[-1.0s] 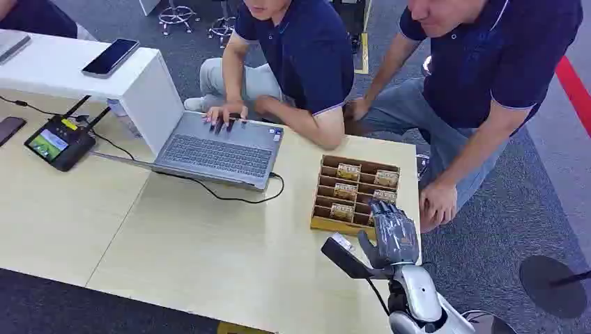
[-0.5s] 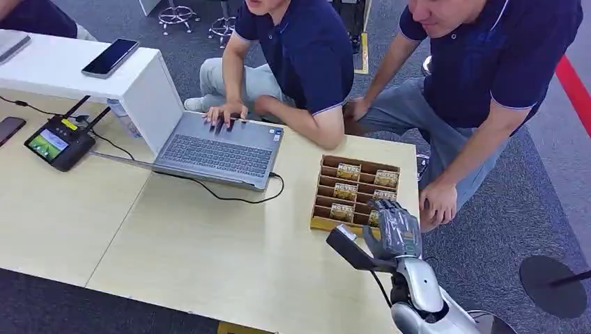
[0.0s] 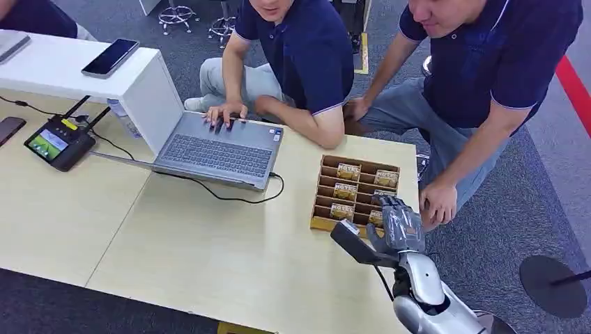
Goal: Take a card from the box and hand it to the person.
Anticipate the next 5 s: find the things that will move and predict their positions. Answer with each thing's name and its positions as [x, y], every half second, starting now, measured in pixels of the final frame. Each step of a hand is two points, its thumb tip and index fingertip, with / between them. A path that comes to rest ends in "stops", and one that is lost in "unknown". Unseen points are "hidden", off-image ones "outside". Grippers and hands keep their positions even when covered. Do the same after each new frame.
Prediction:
five-fingered robot hand: [369, 225]/[380, 197] [375, 227]/[382, 202] [380, 224]/[382, 209] [380, 227]/[383, 213] [377, 231]/[386, 202] [369, 226]/[379, 197] [363, 221]/[374, 189] [367, 228]/[372, 204] [372, 236]/[379, 209] [377, 234]/[381, 217] [380, 232]/[382, 220]

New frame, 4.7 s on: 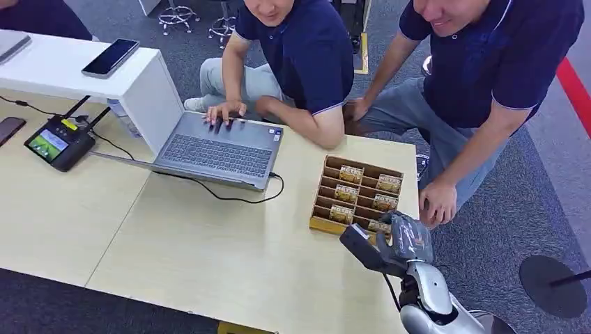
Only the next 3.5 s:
yellow printed hotel card: [380, 228] [380, 230] [380, 232] [380, 233] [402, 166] [394, 157] [382, 148] [372, 137]
five-fingered robot hand: [380, 232]/[381, 220] [380, 232]/[382, 220] [380, 231]/[383, 220] [380, 230]/[383, 221] [410, 173]/[416, 165] [408, 165]/[415, 158] [393, 191]/[416, 159] [380, 215]/[420, 160]
left person's right-side hand: [257, 103]/[260, 114] [255, 96]/[257, 106] [254, 89]/[255, 98] [252, 81]/[253, 90] [271, 63]/[272, 69] [267, 60]/[270, 65] [259, 66]/[261, 73] [252, 73]/[253, 81]
right person's left-side hand: [354, 119]/[345, 118] [364, 117]/[361, 121] [374, 115]/[377, 123] [384, 113]/[392, 125] [386, 136]/[383, 152] [366, 132]/[378, 162] [368, 114]/[379, 148] [375, 100]/[380, 132]
right person's right-side hand: [421, 209]/[428, 221] [421, 209]/[428, 221] [421, 209]/[428, 221] [421, 209]/[428, 221] [428, 195]/[433, 206] [426, 196]/[433, 208] [430, 197]/[437, 211] [434, 197]/[441, 212]

